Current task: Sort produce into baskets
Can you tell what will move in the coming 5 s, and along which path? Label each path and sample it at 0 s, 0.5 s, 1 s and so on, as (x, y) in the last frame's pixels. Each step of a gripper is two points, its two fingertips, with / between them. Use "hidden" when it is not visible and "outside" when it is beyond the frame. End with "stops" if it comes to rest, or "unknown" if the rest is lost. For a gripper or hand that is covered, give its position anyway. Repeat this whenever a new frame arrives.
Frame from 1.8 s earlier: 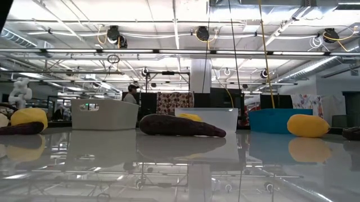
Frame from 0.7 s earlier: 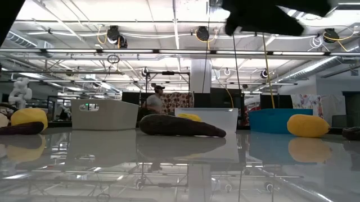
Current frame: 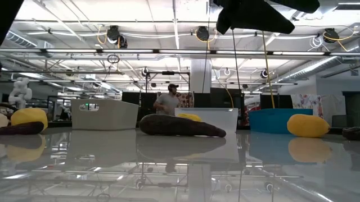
beige garlic-like produce: hidden hidden hidden hidden (162, 44) (98, 61) (89, 67) (101, 84) hidden hidden hidden
robot's left gripper: (292, 24)/(315, 2) (291, 26)/(314, 4) (255, 18)/outside (167, 15)/(166, 7) (112, 64)/(113, 63) (105, 66)/(109, 66) (98, 61)/(102, 62) (96, 63)/(99, 64) (95, 65)/(98, 66) (96, 66)/(99, 66) (109, 59)/(109, 50)
robot's right gripper: outside outside outside (261, 79)/(264, 81) (148, 41)/(153, 47) (88, 50)/(94, 56) (74, 56)/(81, 61) (102, 86)/(109, 88) (101, 86)/(116, 91) (144, 73)/(158, 76) (194, 34)/(200, 41)

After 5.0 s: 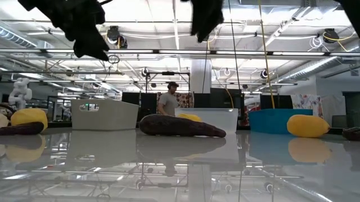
robot's left gripper: (109, 59)/(109, 50) (115, 31)/(108, 11) (91, 32)/(79, 10) (26, 72)/(12, 61) outside (0, 103)/outside outside (9, 122)/outside (3, 102)/outside (3, 120)/outside outside
robot's right gripper: (194, 34)/(200, 41) outside outside/(276, 18) outside/(285, 14) outside/(283, 27) outside/(273, 40) outside/(299, 41) outside/(308, 39) outside/(307, 39) outside/(313, 45) outside/(313, 45)

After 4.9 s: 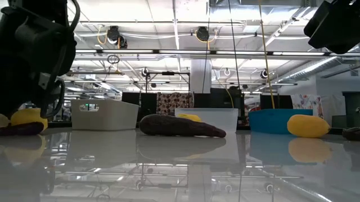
beige garlic-like produce: (2, 121) (19, 106) (70, 80) (117, 76) hidden hidden hidden hidden hidden hidden hidden
large dark eggplant: (180, 126) (180, 126) (180, 126) (180, 126) (180, 126) (180, 126) (180, 126) (180, 126) (190, 110) (201, 94) (209, 81)
robot's left gripper: outside outside (86, 80)/(86, 82) (111, 86)/(115, 88) (106, 94)/(114, 98) (124, 78)/(124, 67) (155, 92)/(149, 89) (163, 122)/(158, 126) (162, 129)/(158, 132) (168, 120)/(166, 121) (196, 78)/(198, 83)
robot's right gripper: outside/(313, 45) outside/(313, 46) outside/(313, 46) outside/(302, 46) outside/(300, 47) outside/(300, 46) outside/(300, 45) outside/(300, 47) outside/(301, 49) (335, 1)/(301, 49) (334, 3)/(299, 49)

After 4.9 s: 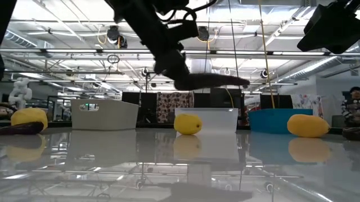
large dark eggplant: (209, 81) (207, 81) (211, 92) (210, 105) (208, 120) (207, 125) stops
robot's left gripper: (193, 83)/(194, 87) (195, 81)/(197, 84) (202, 95)/(204, 96) (193, 102)/(197, 104) (194, 79)/(197, 78) (120, 64)/(117, 56) (67, 86)/(60, 80) (27, 87)/(25, 82) (16, 107)/(20, 109) (17, 117)/(20, 122) (27, 119)/(30, 123)
robot's right gripper: (334, 2)/(300, 49) (292, 32)/(271, 49) (282, 64)/(273, 68) (295, 30)/(276, 57) (296, 35)/(276, 59) (304, 25)/(288, 59) (327, 16)/(300, 55) (311, 23)/(295, 59) (328, 19)/(307, 63) (348, 10)/(317, 59) (352, 8)/(319, 59)

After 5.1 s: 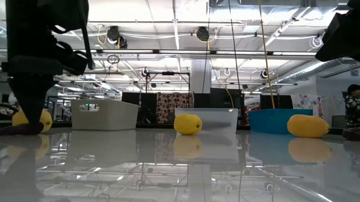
slim dark purple eggplant: (20, 129) (20, 129) (20, 130) (79, 107) (152, 79) (195, 81) (202, 100) hidden hidden hidden hidden
robot's left gripper: (31, 119)/(34, 123) (34, 121)/(34, 125) (27, 133)/(24, 138) (36, 130)/(35, 131) (158, 81)/(160, 80) (199, 79)/(201, 78) (207, 96)/(209, 95) (198, 92)/(204, 90) (160, 52)/(161, 45) (71, 67)/(58, 63) outside
robot's right gripper: (352, 9)/(319, 59) (359, 7)/(322, 58) outside/(325, 58) outside/(326, 69) outside/(324, 69) (265, 58)/(256, 61) (263, 85)/(263, 76) (262, 74)/(262, 74) (267, 80)/(267, 80) (280, 67)/(280, 67) (289, 62)/(288, 62)

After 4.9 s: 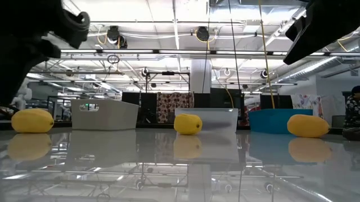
reddish-purple eggplant: hidden hidden hidden hidden hidden (135, 106) (193, 93) (199, 93) hidden hidden hidden
robot's left gripper: (2, 104)/outside outside outside outside outside (148, 105)/(147, 106) (208, 82)/(209, 82) (200, 86)/(202, 86) (199, 76)/(205, 74) (190, 38)/(195, 33) (172, 26)/(175, 18)
robot's right gripper: (286, 63)/(286, 63) (301, 54)/(301, 54) (304, 53)/(304, 53) (304, 54)/(304, 54) (304, 53)/(304, 54) (307, 61)/(307, 61) (303, 68)/(303, 68) (291, 75)/(291, 75) (303, 84)/(303, 84) outside/(346, 96) outside/(351, 119)

